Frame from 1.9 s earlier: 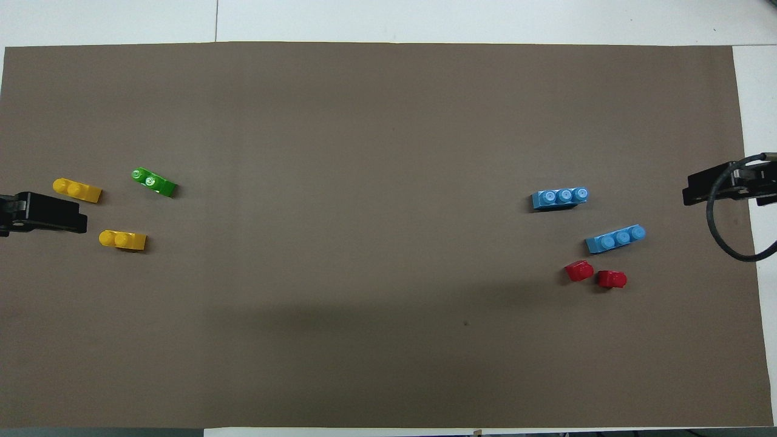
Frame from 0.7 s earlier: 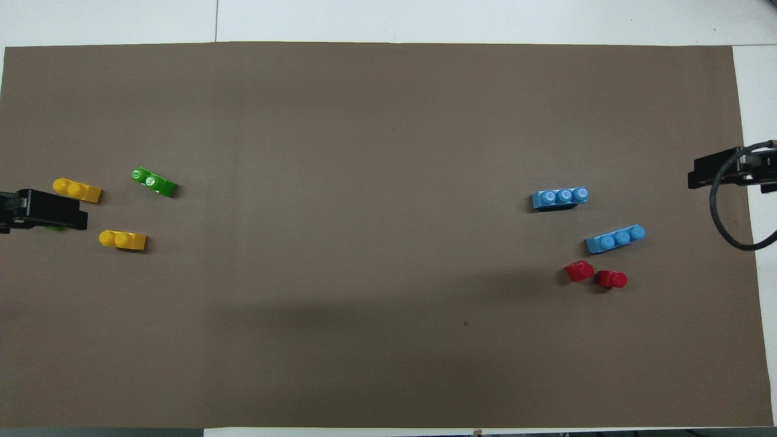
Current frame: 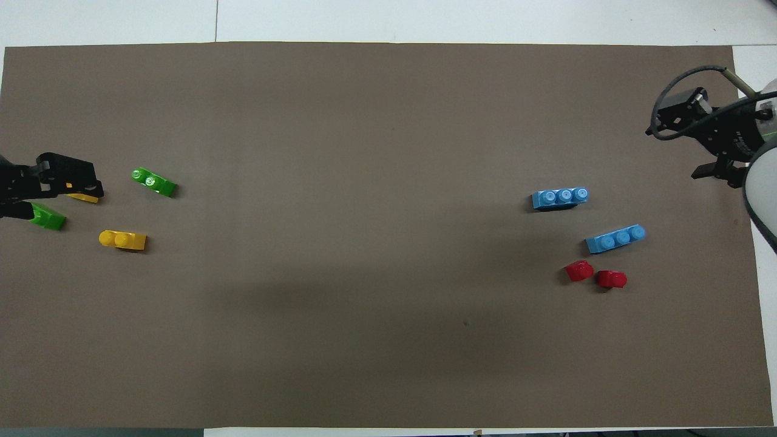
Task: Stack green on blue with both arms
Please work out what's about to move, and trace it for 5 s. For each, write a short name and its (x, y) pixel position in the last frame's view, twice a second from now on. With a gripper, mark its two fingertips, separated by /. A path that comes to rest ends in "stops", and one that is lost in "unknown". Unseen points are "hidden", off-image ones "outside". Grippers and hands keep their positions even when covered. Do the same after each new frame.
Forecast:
blue brick: (560, 198) (560, 198) (560, 198) (560, 198) (560, 198) (560, 198) (560, 198) (560, 196) (560, 194) (558, 192) (507, 183)
robot's left gripper: (94, 188)/(29, 209) (116, 166)/(66, 203) (127, 148)/(90, 189) (128, 145)/(98, 184) (130, 144)/(106, 183) (138, 141)/(121, 181) (152, 158)/(135, 196) (154, 159)/(139, 198) (151, 154)/(137, 194) (151, 158)/(139, 190) (151, 167)/(145, 181)
robot's right gripper: (694, 170)/(651, 130) (634, 171)/(613, 123) (611, 185)/(595, 139) (607, 202)/(598, 157) (598, 199)/(590, 155) (593, 202)/(586, 159) (588, 206)/(581, 164) (585, 211)/(578, 169) (581, 209)/(576, 171) (575, 198)/(573, 183) (573, 183)/(571, 167)

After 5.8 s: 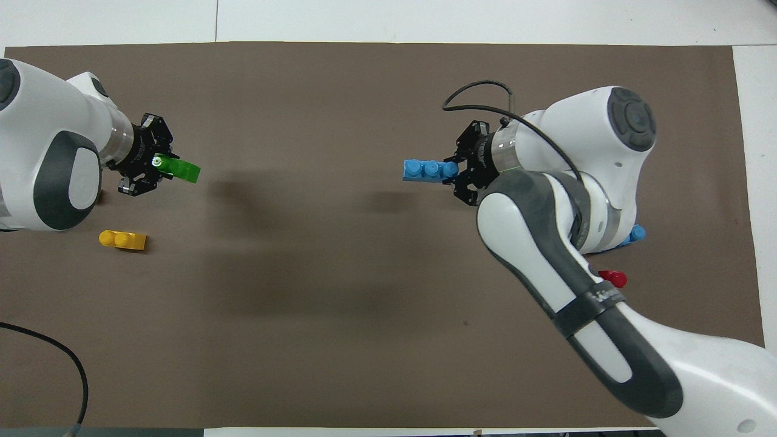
green brick: (176, 168) (234, 177) (289, 190) (328, 215) (347, 222) (353, 223) stops
blue brick: (430, 171) (364, 214) (364, 226) stops
robot's left gripper: (172, 157)/(166, 173) (225, 165)/(223, 183) (280, 180)/(279, 198) (318, 203)/(318, 220) (340, 210)/(339, 227) (344, 212)/(344, 228) (346, 213)/(345, 229) (317, 180)/(315, 226) (249, 157)/(238, 204) (166, 147)/(134, 186) (116, 154)/(61, 176)
robot's right gripper: (445, 181)/(445, 164) (379, 224)/(379, 208) (380, 234)/(381, 218) (380, 233)/(381, 217) (379, 233)/(380, 218) (379, 233)/(380, 218) (379, 233)/(380, 218) (383, 234)/(385, 216) (417, 226)/(422, 185) (533, 203)/(513, 159) (629, 191)/(586, 158)

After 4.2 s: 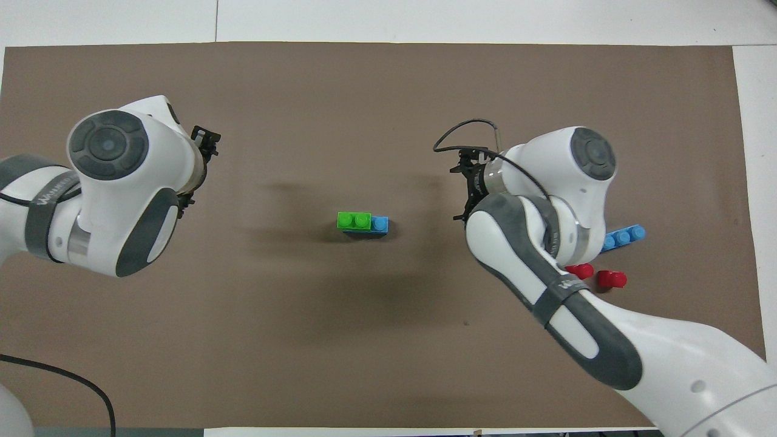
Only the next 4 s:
robot's left gripper: (212, 152)/(193, 197) (139, 148)/(95, 180) (103, 164)/(42, 182) (79, 196)/(7, 205) (87, 188)/(18, 204) (91, 179)/(23, 197) (101, 178)/(35, 196) (104, 184)/(40, 192) (105, 186)/(41, 192)
robot's right gripper: (454, 216)/(452, 173) (583, 198)/(550, 159) (666, 189)/(612, 169) (711, 194)/(647, 192) (743, 202)/(676, 199) (744, 202)/(678, 199) (753, 197)/(685, 198) (754, 184)/(686, 185) (754, 184)/(686, 185)

